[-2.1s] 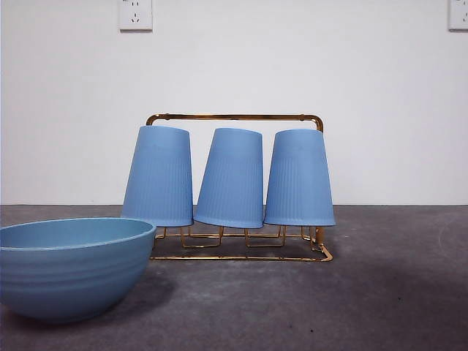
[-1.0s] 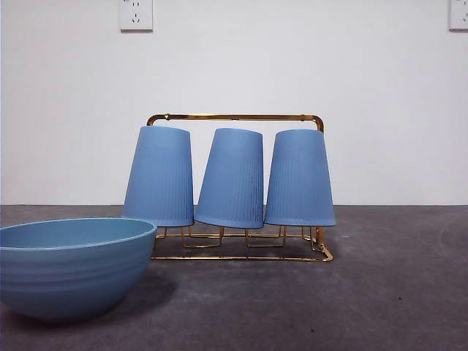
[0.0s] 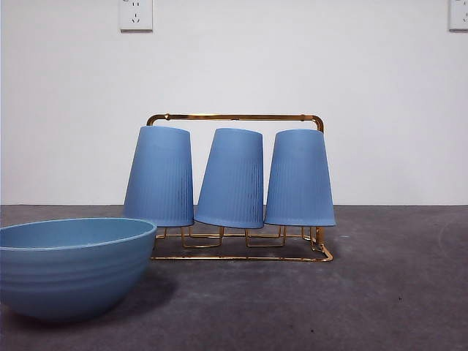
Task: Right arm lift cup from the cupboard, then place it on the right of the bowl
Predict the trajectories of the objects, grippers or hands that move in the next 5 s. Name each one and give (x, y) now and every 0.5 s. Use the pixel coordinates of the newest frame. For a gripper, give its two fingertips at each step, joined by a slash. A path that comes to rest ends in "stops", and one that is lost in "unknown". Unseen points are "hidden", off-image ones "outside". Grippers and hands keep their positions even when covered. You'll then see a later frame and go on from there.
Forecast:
blue ribbed cup: (300, 179) (300, 179) (300, 179) (300, 179) (300, 179) (299, 177) (305, 138) (318, 95) (335, 71) (279, 120) (248, 117)
left gripper: outside outside outside outside outside outside outside outside (101, 68)/(143, 0) (135, 129)/(183, 22) (184, 144)/(214, 28)
right gripper: outside outside (285, 57)/(350, 91) (274, 101)/(336, 115) (274, 142)/(330, 145) (276, 149)/(324, 148) (285, 108)/(333, 109) (304, 56)/(356, 67) (328, 19)/(386, 41) (297, 58)/(346, 112) (274, 58)/(313, 124)

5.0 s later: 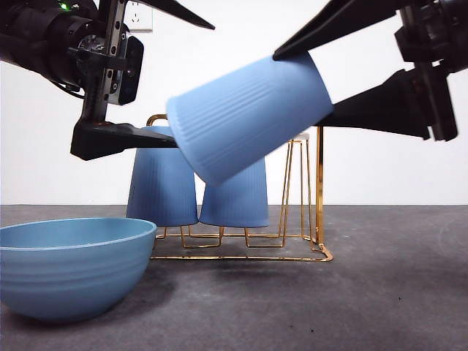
blue ribbed cup: (246, 117) (211, 114) (200, 120) (194, 141) (217, 144) (236, 201) (243, 235) stops
left gripper: (186, 144)/(215, 29) (193, 103)/(209, 65) (199, 84)/(210, 75) (199, 107)/(209, 99) (233, 117)/(245, 111) (242, 154)/(299, 155) (163, 79)/(237, 68) outside outside outside outside
right gripper: (273, 58)/(312, 124) (243, 59)/(273, 131) (239, 67)/(280, 157) (321, 50)/(367, 136) outside outside outside outside outside outside outside

